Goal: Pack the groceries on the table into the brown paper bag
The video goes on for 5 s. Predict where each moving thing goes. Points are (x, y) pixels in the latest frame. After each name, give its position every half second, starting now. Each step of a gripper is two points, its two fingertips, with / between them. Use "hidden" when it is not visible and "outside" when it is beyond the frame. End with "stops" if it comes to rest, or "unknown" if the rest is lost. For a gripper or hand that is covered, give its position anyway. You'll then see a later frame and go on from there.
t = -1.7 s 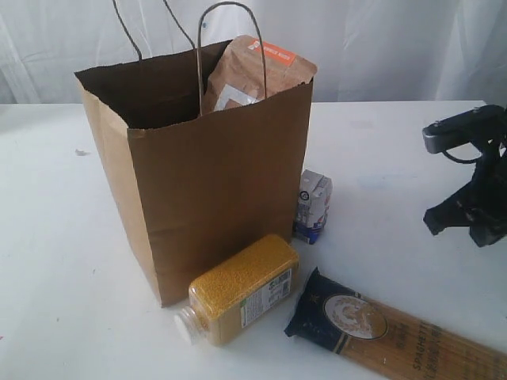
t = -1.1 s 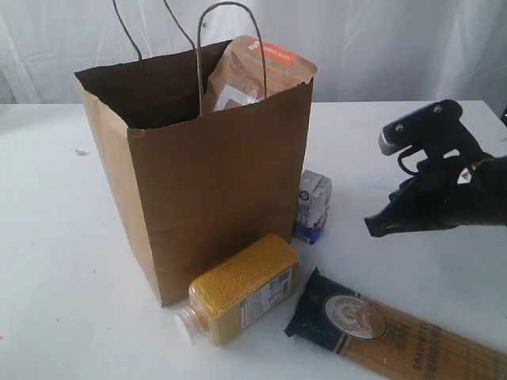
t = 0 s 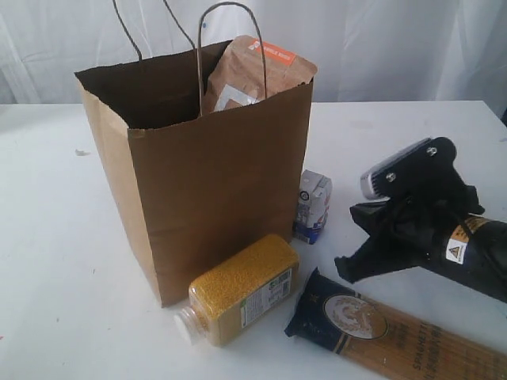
small white and blue milk carton: (312, 207) (312, 207) (312, 207) (312, 207) (312, 207) (312, 207) (312, 207) (315, 206) (331, 215) (351, 230) (351, 230)
robot's right gripper: (357, 211)/(357, 211) (337, 237)/(380, 212) (332, 227)/(370, 208) (333, 228)/(359, 214) (322, 241)/(367, 195) (312, 227)/(351, 181) (307, 217)/(339, 169) (315, 217)/(335, 187) (353, 208)/(354, 207) (346, 216)/(360, 199) (344, 219)/(380, 206)

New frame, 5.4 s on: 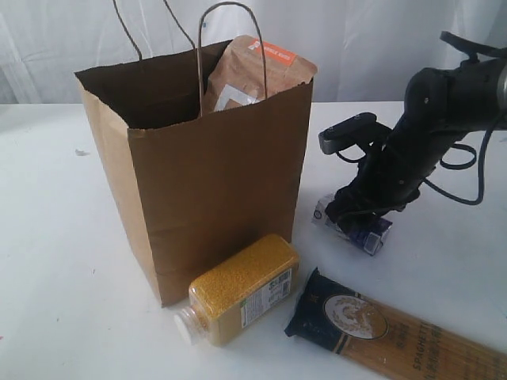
small white and blue milk carton: (353, 224) (349, 224) (347, 227) (357, 213) (347, 159) (237, 86) (138, 43) (138, 55) (139, 71) hidden hidden
robot's right gripper: (339, 230)/(371, 214) (336, 222)/(366, 204) (332, 237)/(360, 222) (339, 242)/(368, 229) (344, 155)/(383, 144) (162, 103)/(216, 95) (121, 51)/(167, 40) (129, 72)/(171, 54) (131, 91)/(171, 70) (125, 96)/(177, 72) (125, 60)/(178, 37)

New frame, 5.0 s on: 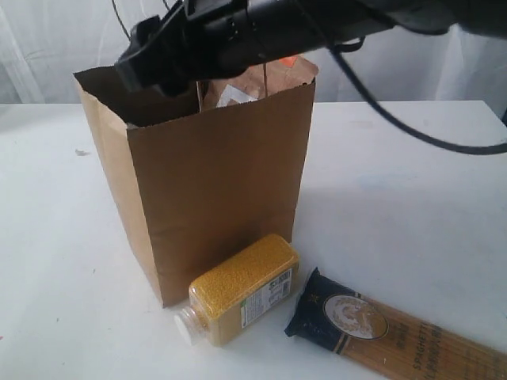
robot's right gripper: (125, 60)/(178, 37) outside outside outside outside outside outside stops

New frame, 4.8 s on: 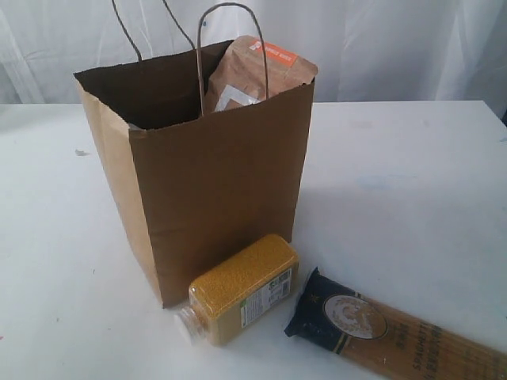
bottle of yellow grain: (240, 291) (240, 291) (240, 291) (240, 291) (240, 291) (240, 291) (246, 298) (250, 301) (247, 302) (211, 236) (147, 118)
robot's left gripper: outside (116, 281)/(117, 282) (215, 275)/(220, 290) (236, 242)/(262, 306) (235, 251)/(266, 304) (234, 252)/(264, 306) (237, 269)/(259, 315) (238, 281)/(259, 326) (235, 281)/(255, 328) (226, 279)/(243, 339) (142, 169)/(155, 254)

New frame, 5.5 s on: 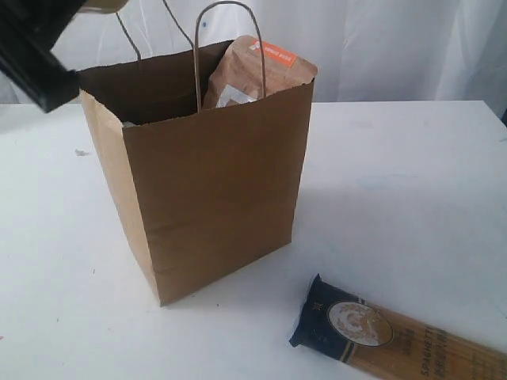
bottle of yellow grain: (83, 0) (151, 33) (168, 51) (184, 69) (193, 78) (196, 82) stops
robot's left gripper: outside outside (133, 17)/(183, 32) (150, 51)/(196, 69) (153, 59)/(204, 82) (137, 26)/(192, 54) outside outside outside outside outside

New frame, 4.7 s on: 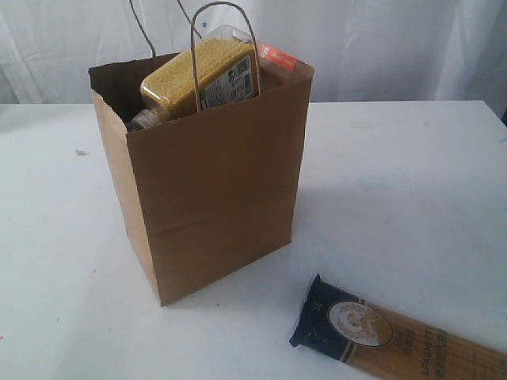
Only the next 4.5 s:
robot's right gripper: outside outside outside outside outside outside outside (449, 356)/(449, 356) (367, 364)/(398, 294) (355, 361)/(385, 278)

